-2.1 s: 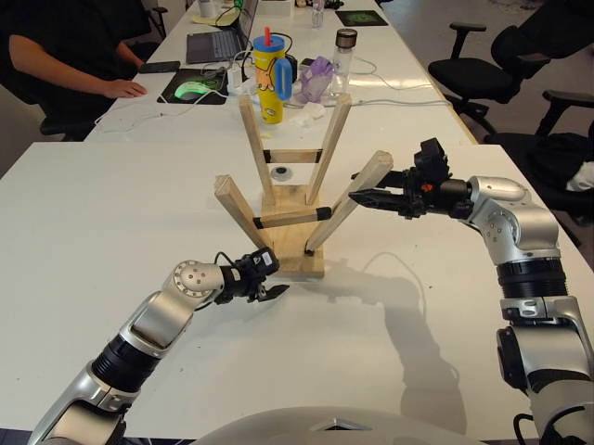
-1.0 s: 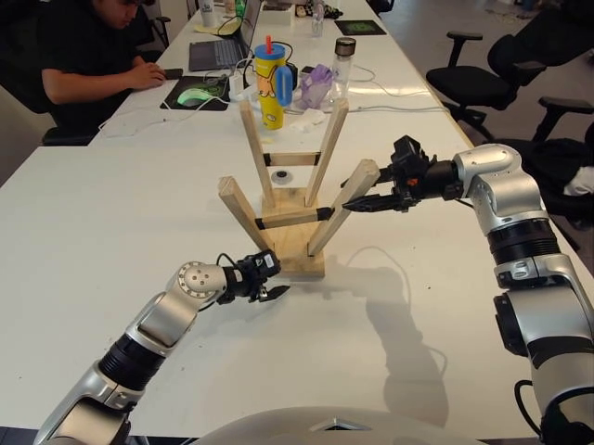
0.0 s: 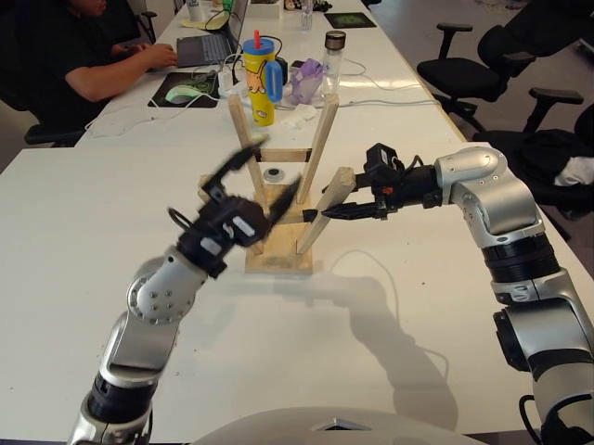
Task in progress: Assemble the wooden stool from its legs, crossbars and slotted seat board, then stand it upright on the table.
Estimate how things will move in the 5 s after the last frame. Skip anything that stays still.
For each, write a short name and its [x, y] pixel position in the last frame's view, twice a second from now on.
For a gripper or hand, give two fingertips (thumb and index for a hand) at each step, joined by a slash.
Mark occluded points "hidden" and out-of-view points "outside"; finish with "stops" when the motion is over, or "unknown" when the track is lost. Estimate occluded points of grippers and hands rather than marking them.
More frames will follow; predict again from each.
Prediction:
wooden stool: [278, 197] [277, 197] [274, 194] [271, 190] [275, 192] [275, 192] [280, 191] [281, 193] [286, 192] stops
left gripper: [266, 139]/[301, 175] [296, 172]/[304, 206] [279, 144]/[300, 177] [250, 100]/[295, 133] [257, 237]/[275, 253] [252, 247]/[264, 256] [260, 243]/[270, 251] [261, 244]/[271, 252] [265, 243]/[276, 251] [267, 243]/[278, 250] [260, 248]/[269, 254]
right gripper: [322, 191]/[321, 213] [319, 192]/[316, 212] [313, 194]/[310, 216] [307, 196]/[303, 220] [345, 240]/[339, 260] [367, 125]/[356, 133] [293, 108]/[283, 114] outside [399, 131]/[384, 133] [346, 215]/[335, 225] [306, 222]/[299, 231]
human hand on the right: [168, 57]/[177, 58] [163, 65]/[172, 68] [166, 62]/[175, 64] [171, 56]/[181, 57] [169, 55]/[178, 57] [171, 55]/[182, 57] [180, 55]/[191, 57] [183, 62]/[194, 65] [182, 63]/[193, 66] [185, 61]/[195, 65] [181, 60]/[191, 64]
human hand on the left: [142, 50]/[153, 46] [139, 65]/[151, 60] [140, 63]/[152, 58] [142, 57]/[153, 51] [142, 56]/[153, 52] [144, 56]/[155, 51] [152, 57]/[163, 53] [154, 64]/[165, 60] outside outside outside

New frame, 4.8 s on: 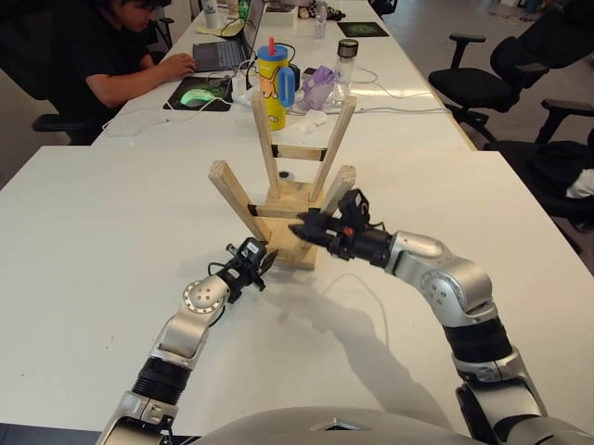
wooden stool: [289, 192] [290, 186] [289, 184] [285, 185] [275, 189] [282, 199] [307, 206] [306, 207] [305, 208] [307, 206] [312, 194]
left gripper: [267, 243]/[278, 250] [248, 256]/[255, 260] [218, 204]/[222, 204] [201, 197]/[206, 197] [216, 248]/[220, 250] [242, 265]/[245, 267] [238, 252]/[241, 255] [225, 262]/[229, 265] [237, 261]/[240, 263] [238, 266]/[240, 268] [255, 227]/[257, 230]
right gripper: [296, 215]/[288, 226] [321, 234]/[317, 239] [361, 184]/[358, 187] [365, 169]/[362, 172] [326, 187]/[323, 191] [279, 186]/[277, 189] [291, 210]/[288, 212] [370, 250]/[367, 252] [369, 256]/[366, 258] [369, 256]/[367, 259] [363, 212]/[360, 215]
human hand on the right: [187, 61]/[197, 66] [173, 59]/[182, 62] [167, 57]/[176, 60] [170, 54]/[180, 57] [173, 51]/[184, 53] stops

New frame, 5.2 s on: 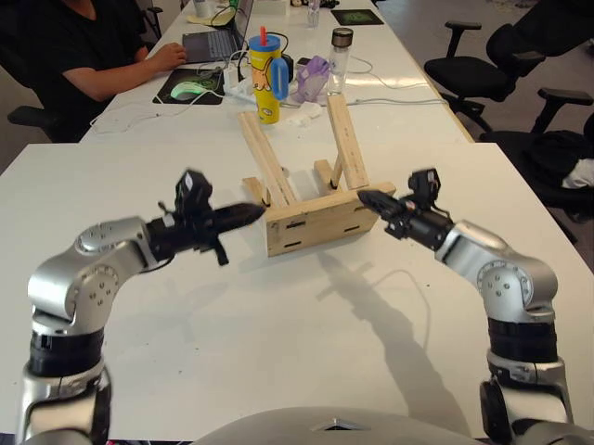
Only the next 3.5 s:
wooden stool: [314, 188] [314, 188] [314, 188] [314, 188] [237, 155] [161, 122] [126, 116] [105, 128]
left gripper: [264, 207]/[265, 210] [242, 214]/[254, 230] [258, 225]/[269, 246] [269, 222]/[281, 240] [190, 177]/[193, 180] [111, 131]/[105, 120] [76, 124]/[68, 111] [66, 142]/[55, 120]
right gripper: [359, 190]/[356, 193] [334, 245]/[326, 252] [318, 280]/[310, 291] [312, 283]/[304, 294] [311, 282]/[303, 293] [310, 281]/[302, 292] stops

